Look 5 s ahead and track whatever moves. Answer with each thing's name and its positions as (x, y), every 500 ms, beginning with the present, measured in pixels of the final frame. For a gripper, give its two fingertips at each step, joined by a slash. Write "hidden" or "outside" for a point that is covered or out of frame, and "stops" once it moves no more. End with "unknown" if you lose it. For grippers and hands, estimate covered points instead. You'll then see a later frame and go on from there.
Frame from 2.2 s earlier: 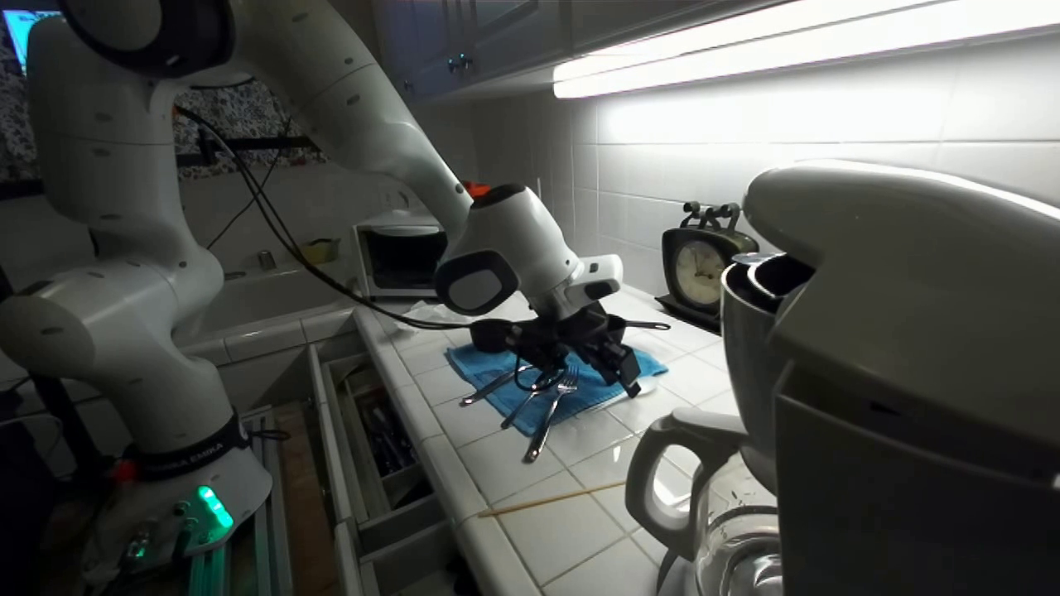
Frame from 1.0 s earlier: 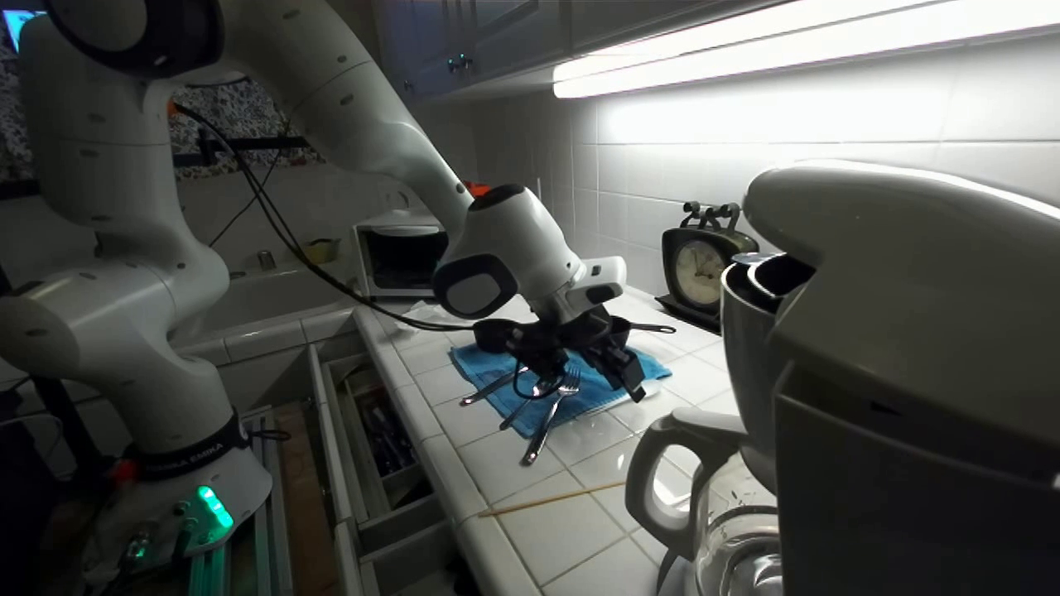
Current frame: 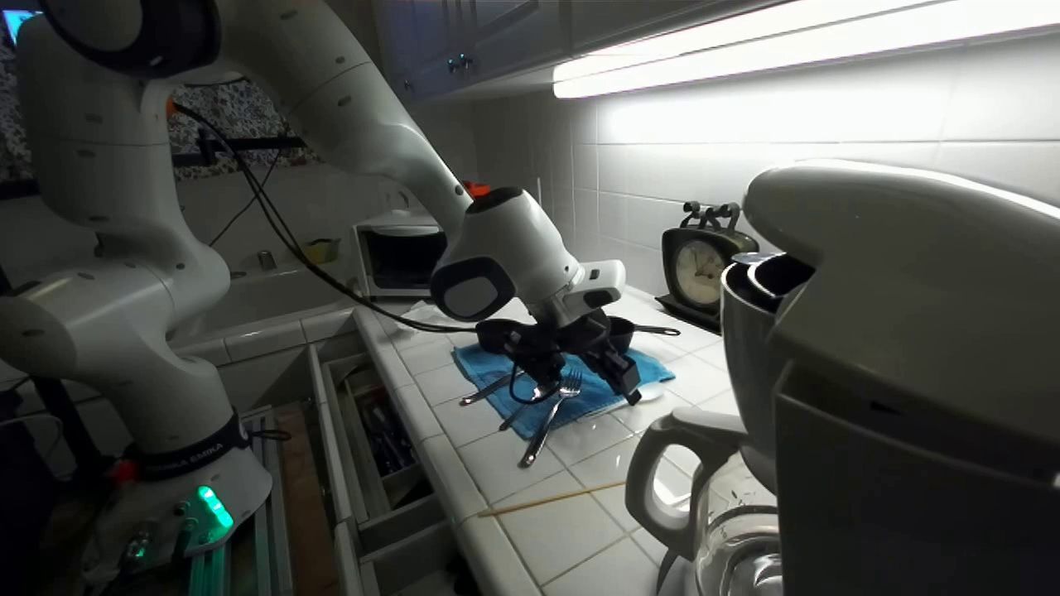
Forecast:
gripper: (635, 400)/(621, 392) (637, 402)/(620, 391) (639, 406)/(620, 394) (642, 412)/(623, 398) (642, 413)/(627, 401) (635, 409)/(632, 407) (636, 398)/(634, 397) (626, 377)/(623, 375) (633, 396)/(615, 383) (634, 408)/(613, 392) (630, 413)/(619, 405)

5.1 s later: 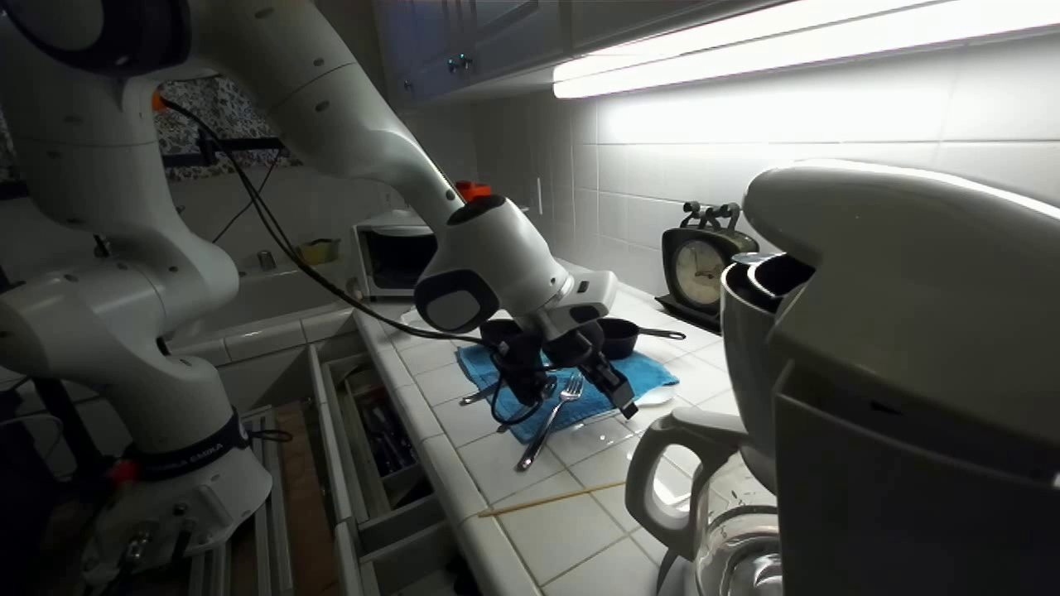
gripper: (631, 413)/(620, 404) (628, 407)/(626, 406) (629, 406)/(627, 404) (628, 401)/(626, 400) (631, 394)/(629, 392) (652, 396)/(633, 383) (669, 398)/(636, 376) (671, 400)/(647, 383) (675, 398)/(656, 386) (670, 388)/(668, 387) (672, 390)/(669, 388)

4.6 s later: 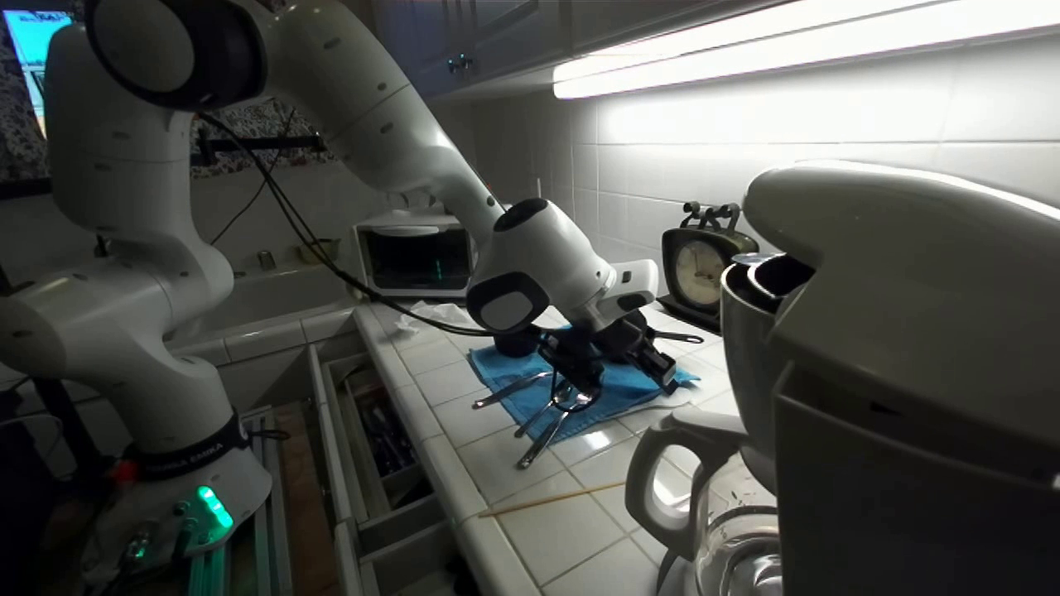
gripper: (671, 389)/(669, 387) (672, 390)/(669, 389) (676, 394)/(665, 388) (690, 412)/(662, 390) (683, 402)/(654, 375) (673, 383)/(638, 360) (674, 403)/(637, 377) (679, 409)/(641, 383) (672, 424)/(636, 397) (658, 423)/(623, 397) (653, 414)/(619, 390)

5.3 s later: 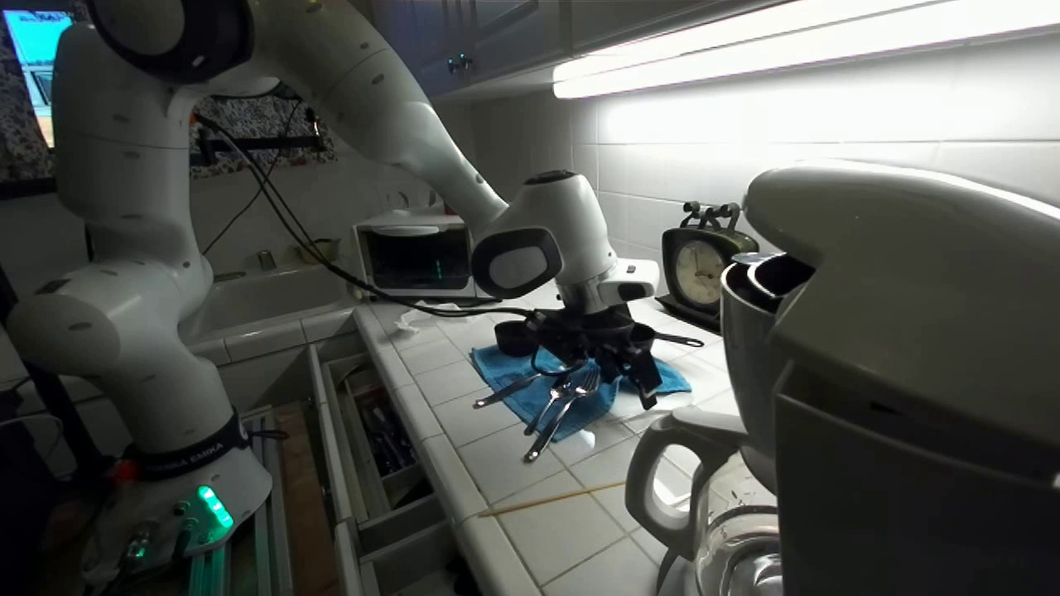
gripper: (649, 406)/(614, 383) (644, 398)/(610, 377) (655, 393)/(620, 372) (664, 398)/(629, 375) (663, 418)/(631, 391) (664, 425)/(635, 398) (659, 416)/(645, 402) (659, 408)/(656, 405) (655, 397)/(654, 396) (636, 377)/(634, 375) (633, 377)/(626, 372)

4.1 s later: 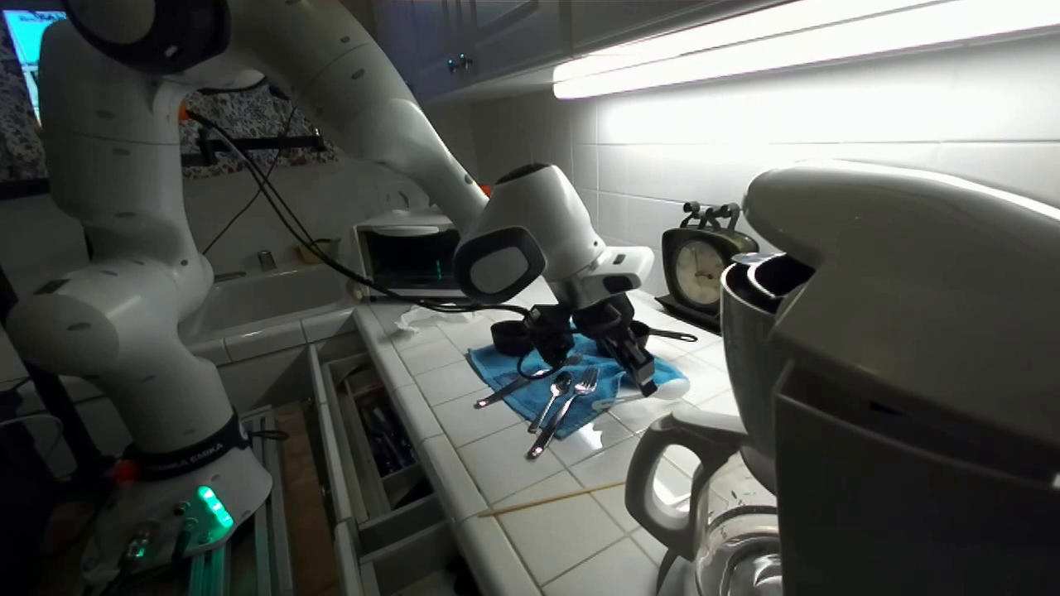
white plastic spoon: (644, 396) (645, 401) (647, 406) (648, 409) (649, 410) (657, 411) (666, 408) (655, 395) (633, 377) (616, 366) (610, 368)
gripper: (650, 392)/(648, 391) (633, 372)/(631, 371) (635, 383)/(625, 375) (646, 402)/(620, 380) (663, 417)/(634, 392) (667, 417)/(655, 406) (669, 405)/(667, 404) (662, 394)/(661, 393) (643, 372)/(642, 371) (621, 356)/(620, 356) (616, 356)/(614, 355)

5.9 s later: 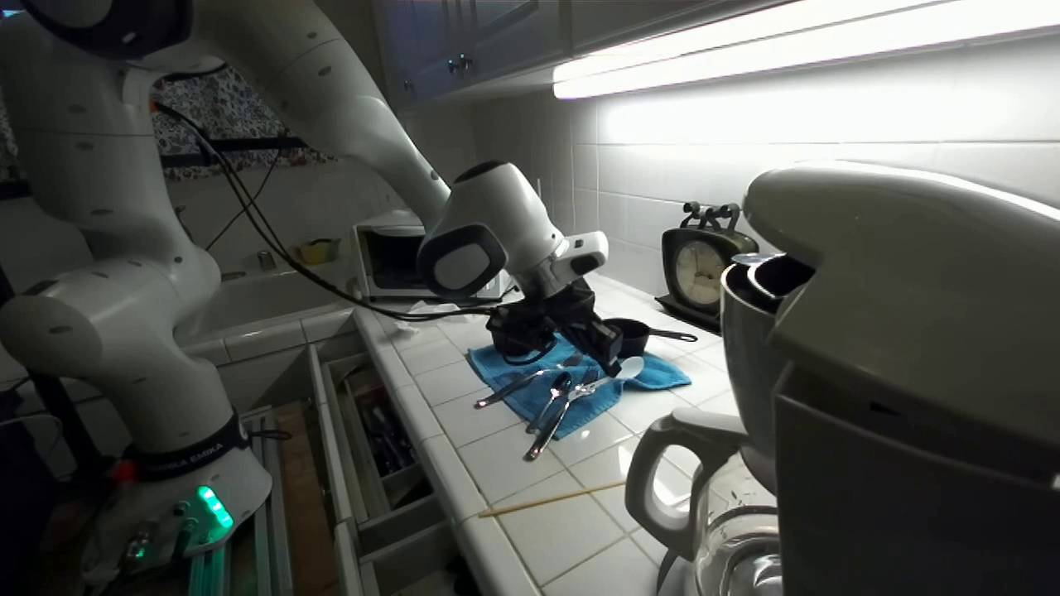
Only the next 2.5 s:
gripper: (615, 372)/(613, 371) (620, 383)/(608, 379) (637, 373)/(606, 363) (625, 361)/(592, 345) (585, 340)/(558, 318) (548, 329)/(526, 305)

